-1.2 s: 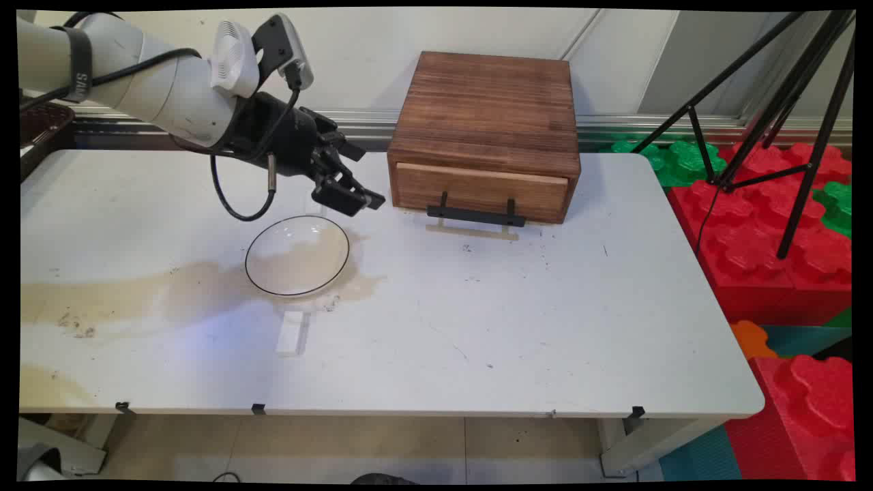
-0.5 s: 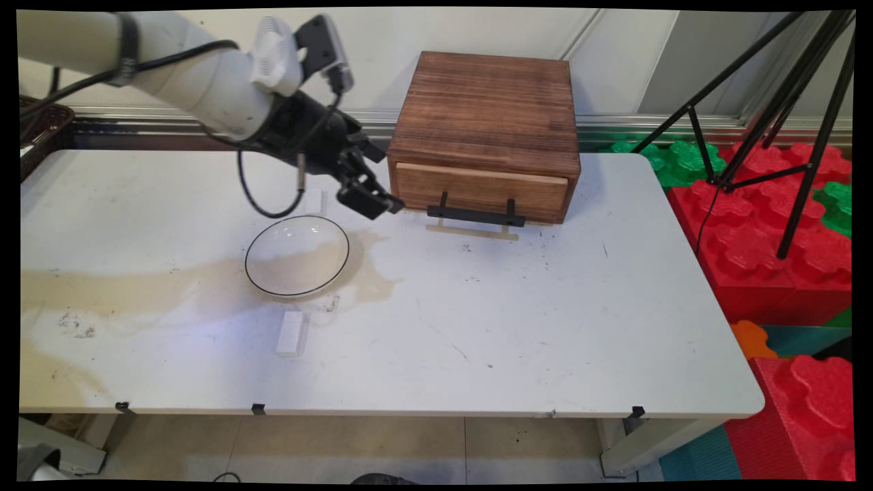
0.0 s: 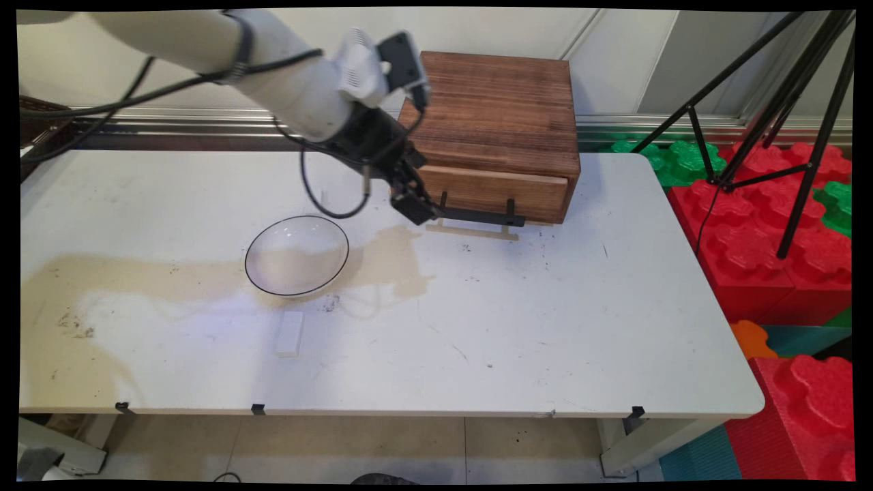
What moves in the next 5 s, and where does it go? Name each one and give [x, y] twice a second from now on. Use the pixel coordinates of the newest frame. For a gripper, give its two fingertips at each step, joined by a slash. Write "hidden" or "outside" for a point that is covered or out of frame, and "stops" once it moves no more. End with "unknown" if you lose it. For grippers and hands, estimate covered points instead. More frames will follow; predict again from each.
wooden drawer with black handle: [484, 146] [484, 146] [484, 146] [484, 146] [484, 146] [484, 147] [484, 149] [483, 162] [482, 176] [480, 198] [479, 215]
black robot gripper: [435, 214]/[421, 162] [464, 226]/[450, 174] [480, 239]/[467, 187] [490, 248]/[477, 198] [496, 253]/[482, 203] [496, 257]/[482, 208] [494, 263]/[480, 214] [489, 283]/[477, 233] [484, 303]/[475, 251] [477, 335]/[471, 279] [473, 361]/[469, 303]

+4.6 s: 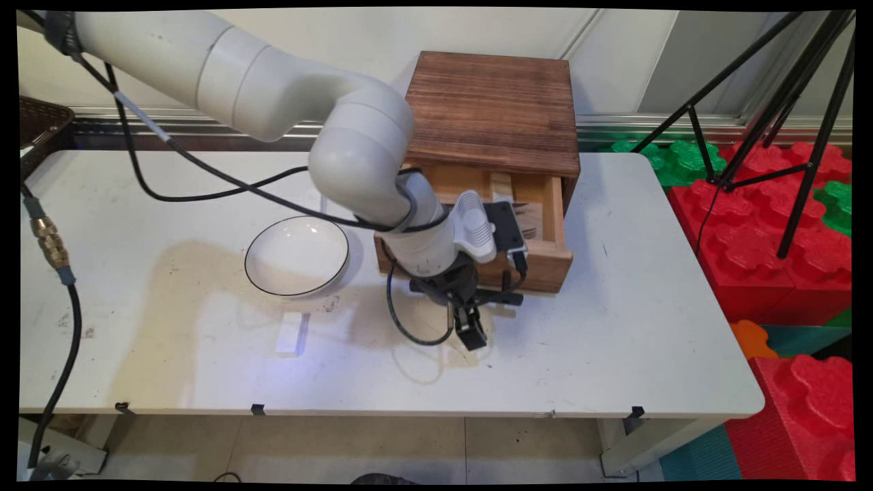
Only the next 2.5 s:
wooden drawer with black handle: [480, 202] [479, 218] [477, 235] [476, 249] [474, 257] [473, 259]
black robot gripper: [476, 341]/[471, 285] [472, 366]/[468, 308] [469, 391]/[465, 330] [465, 414]/[462, 350] [461, 426]/[459, 362] [458, 430]/[457, 366]

